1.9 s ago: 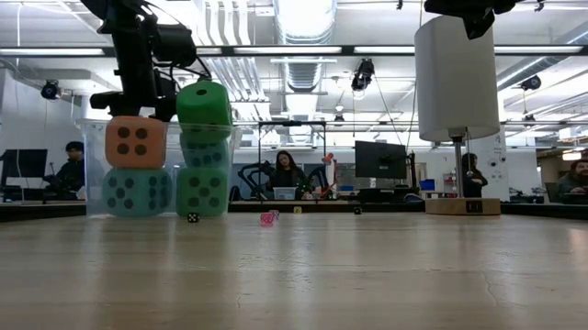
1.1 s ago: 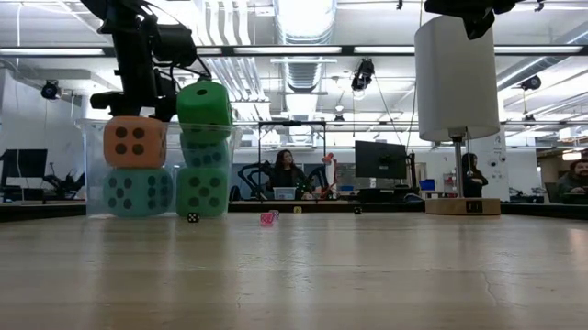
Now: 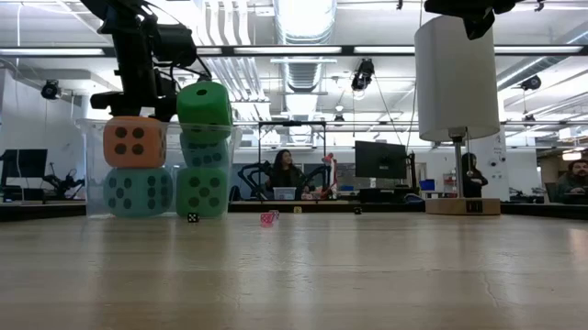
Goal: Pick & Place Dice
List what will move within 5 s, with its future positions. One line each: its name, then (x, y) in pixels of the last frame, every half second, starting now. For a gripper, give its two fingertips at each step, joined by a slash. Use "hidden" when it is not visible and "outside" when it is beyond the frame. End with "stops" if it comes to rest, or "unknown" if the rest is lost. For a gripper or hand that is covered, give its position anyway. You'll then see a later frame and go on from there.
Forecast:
robot's left gripper: (141, 145)/(162, 146) (142, 128)/(161, 130) (159, 72)/(175, 70) (190, 16)/outside (176, 40)/(182, 14) (188, 136)/(226, 127) (194, 188)/(231, 186) (187, 213)/(219, 208) (183, 213)/(216, 207) (179, 209)/(210, 207) (185, 219)/(216, 215)

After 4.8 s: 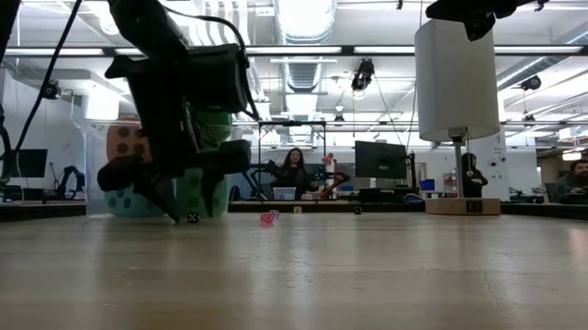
small black die with white pips: (193, 217) (193, 217) (192, 217) (197, 205) (201, 146) (184, 83) (164, 80) hidden hidden hidden hidden
robot's left gripper: (180, 220)/(212, 216) (190, 219)/(218, 215) (190, 223)/(205, 221) (192, 220)/(198, 220) (214, 154)/(220, 152) (180, 71)/(185, 67) (159, 99)/(164, 98) (154, 120)/(161, 120) (154, 123)/(163, 123) (150, 119)/(163, 120) (150, 85)/(162, 83)

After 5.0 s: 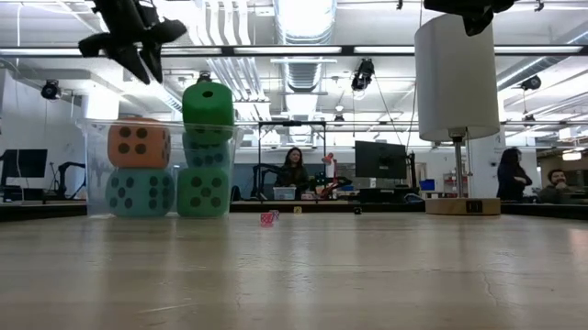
robot's left gripper: (150, 85)/(162, 83) (172, 64)/(181, 59) (208, 14)/(213, 0) (209, 29)/(216, 13) (203, 24)/(209, 6) (182, 25)/(186, 10) (179, 28)/(183, 14) (180, 28)/(184, 15) (177, 32)/(181, 19) stops
robot's right gripper: (426, 5)/(426, 5) (426, 5)/(426, 5) (425, 5)/(425, 5) (425, 5)/(425, 5) (412, 27)/(412, 27) (367, 92)/(367, 92) (321, 163)/(321, 163) (281, 205)/(281, 205) (266, 202)/(266, 202) (274, 213)/(274, 213) (267, 207)/(267, 207)

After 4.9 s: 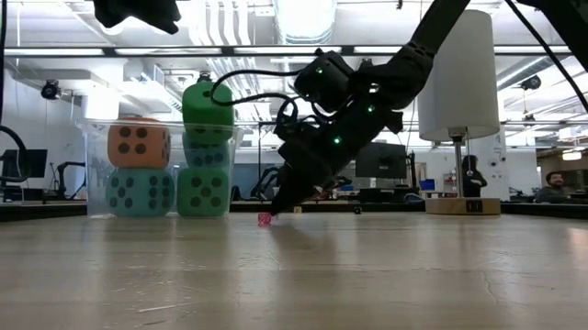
small pink die: (265, 219) (255, 220) (245, 222) (243, 222) (243, 222) (243, 222) (243, 222) (243, 222) (243, 222) (239, 222) (237, 222)
robot's left gripper: (177, 32)/(181, 20) (177, 31)/(181, 19) (177, 32)/(181, 20) (177, 32)/(181, 20) (178, 30)/(181, 16) (201, 64)/(213, 46) (231, 163)/(253, 152) (239, 203)/(257, 199) (237, 218)/(254, 215) (234, 224)/(249, 223) (239, 223)/(244, 222)
robot's right gripper: (270, 210)/(270, 210) (266, 218)/(266, 218) (257, 217)/(257, 217) (266, 179)/(266, 179) (325, 49)/(325, 49) (365, 9)/(365, 9) outside outside stops

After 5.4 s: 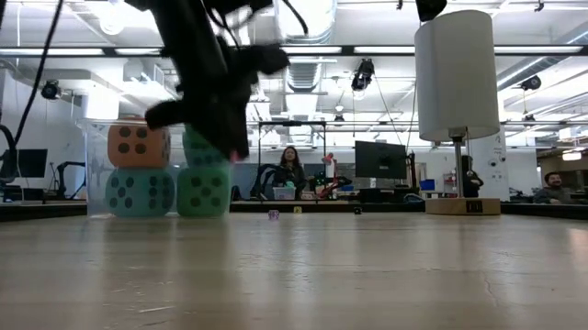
small pink die: (236, 154) (190, 69) (151, 77) hidden hidden hidden hidden hidden hidden hidden hidden
robot's left gripper: (239, 162)/(245, 159) (194, 74)/(198, 71) (152, 80)/(157, 79) (143, 118)/(149, 118) (135, 130)/(146, 131) (133, 133)/(151, 132) (140, 126)/(158, 124) (171, 89)/(184, 85) (206, 37)/(214, 27) outside outside
robot's right gripper: outside outside outside outside outside outside outside outside (360, 52)/(360, 52) (326, 133)/(326, 133) (280, 157)/(280, 157)

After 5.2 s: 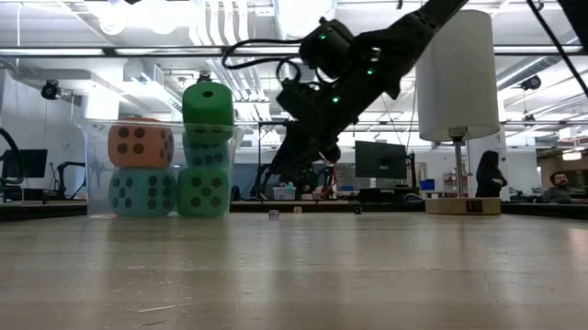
small purple die: (274, 214) (274, 214) (274, 214) (274, 214) (275, 214) (276, 214) (279, 154) (288, 49) hidden hidden hidden
robot's left gripper: outside outside outside outside outside outside outside outside (208, 6)/outside outside outside
robot's right gripper: (272, 168)/(274, 169) (260, 185)/(269, 188) (269, 189)/(283, 194) (269, 208)/(283, 211) (271, 213)/(279, 215) (274, 212)/(276, 213) (278, 156)/(281, 157) (288, 51)/(289, 53) (285, 8)/(286, 10) outside outside

